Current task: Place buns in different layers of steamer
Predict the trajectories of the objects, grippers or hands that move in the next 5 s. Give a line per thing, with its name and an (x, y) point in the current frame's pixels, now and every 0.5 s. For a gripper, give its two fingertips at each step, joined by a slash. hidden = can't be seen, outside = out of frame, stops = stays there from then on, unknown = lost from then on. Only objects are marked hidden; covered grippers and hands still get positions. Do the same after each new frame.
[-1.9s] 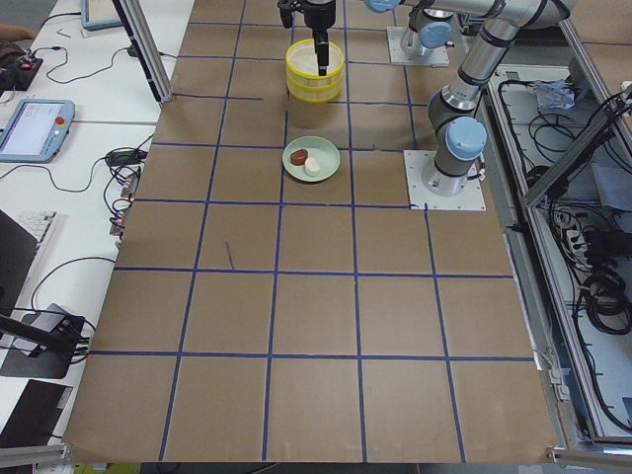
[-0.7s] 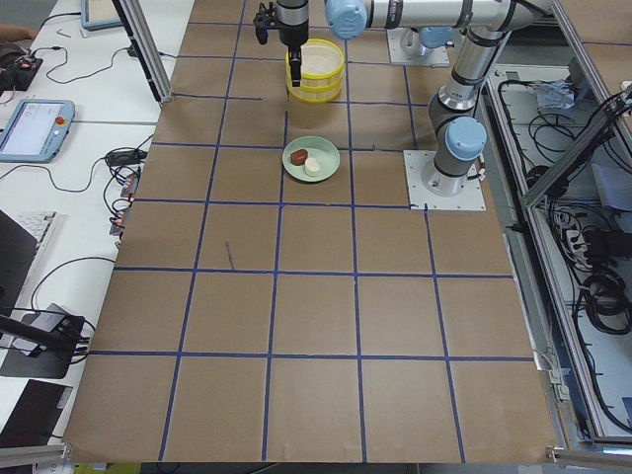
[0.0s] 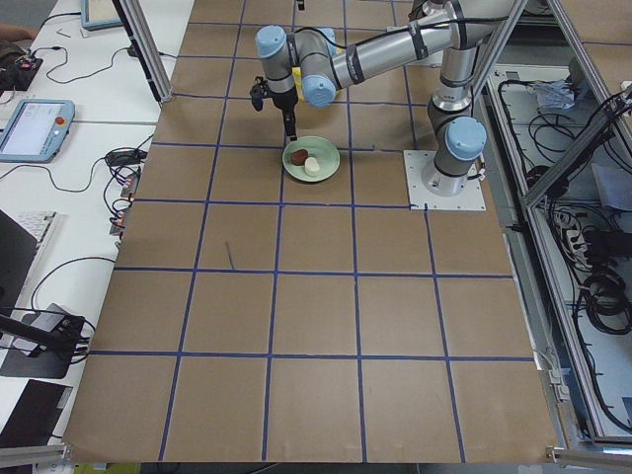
white bun: (312, 166) (312, 166) (312, 166) (312, 166) (312, 167) (312, 167) (312, 167) (310, 159) (305, 138) (300, 117) (297, 99)
yellow steamer layer with white liner: (315, 64) (315, 64) (315, 64) (313, 63) (310, 60) (307, 46) (305, 25) (304, 11) stops
robot's left gripper: (296, 140)/(294, 121) (319, 162)/(317, 143) (318, 170)/(317, 152) (311, 174)/(311, 156) (313, 169)/(313, 154) (313, 170)/(314, 155) (314, 171)/(314, 156) (316, 169)/(316, 161) (312, 159)/(312, 157) (305, 119)/(305, 118) (299, 75)/(299, 74)
robot's right gripper: (302, 11)/outside (309, 39)/(310, 25) (311, 48)/(312, 35) (311, 45)/(311, 42) (311, 42)/(311, 41) (306, 25)/(307, 24) (303, 3)/(303, 1) outside stops

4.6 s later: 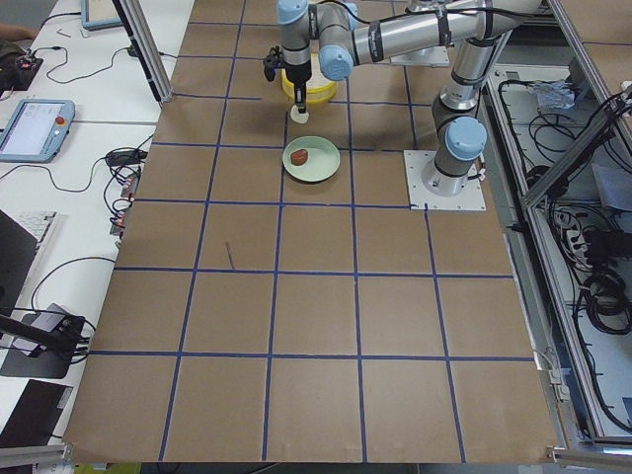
white bun: (299, 115) (297, 97) (294, 80) (291, 70) hidden hidden hidden hidden hidden hidden hidden
yellow steamer layer with white liner: (304, 8) (304, 8) (304, 8) (304, 9) (304, 14) (303, 19) (305, 34) (306, 49) (308, 58) stops
robot's left gripper: (303, 113)/(303, 112) (298, 73)/(298, 72) (302, 63)/(301, 62) (305, 67)/(301, 53) (289, 89)/(290, 69) (293, 139)/(295, 117) (305, 154)/(305, 132) (301, 147)/(299, 127) (293, 155)/(291, 135) (296, 159)/(294, 140) (302, 160)/(300, 144)
robot's right gripper: outside outside outside outside outside outside (303, 23)/(303, 22) (305, 35)/(305, 34) (304, 39)/(304, 38) stops

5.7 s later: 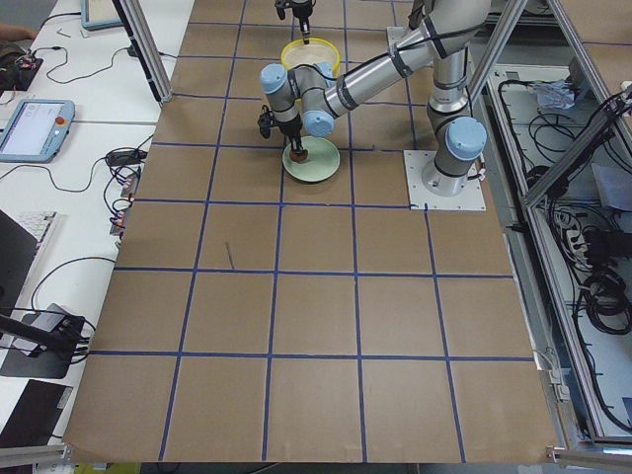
brown bun: (298, 155) (292, 140) (287, 113) (289, 70) (301, 55) (319, 57) (325, 59) stops
robot's left gripper: (302, 154)/(302, 152) (297, 146)/(297, 145) (288, 115)/(287, 114) (294, 69)/(294, 67) (305, 54)/(305, 52) (309, 54)/(304, 41) (295, 64)/(293, 43) (299, 87)/(299, 65) (325, 85)/(324, 63) stops
robot's right gripper: (307, 43)/(307, 42) (308, 44)/(308, 42) (307, 41)/(306, 33) (307, 10)/outside outside outside stops

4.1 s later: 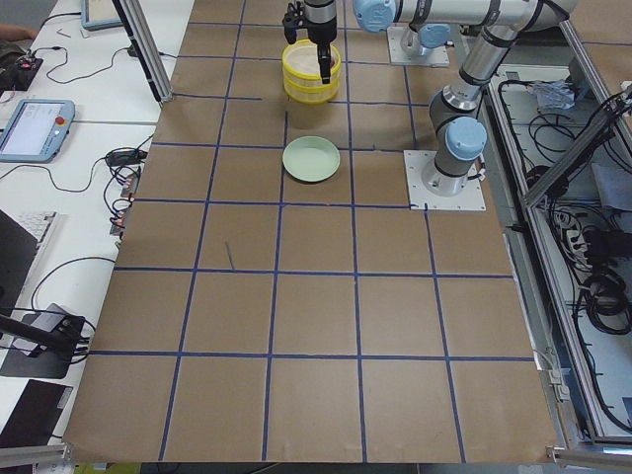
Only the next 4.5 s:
robot's left gripper: (326, 83)/(325, 62) (327, 83)/(326, 61) (320, 85)/(320, 63) (302, 90)/(302, 68) (300, 88)/(300, 67) (304, 92)/(305, 72) stops

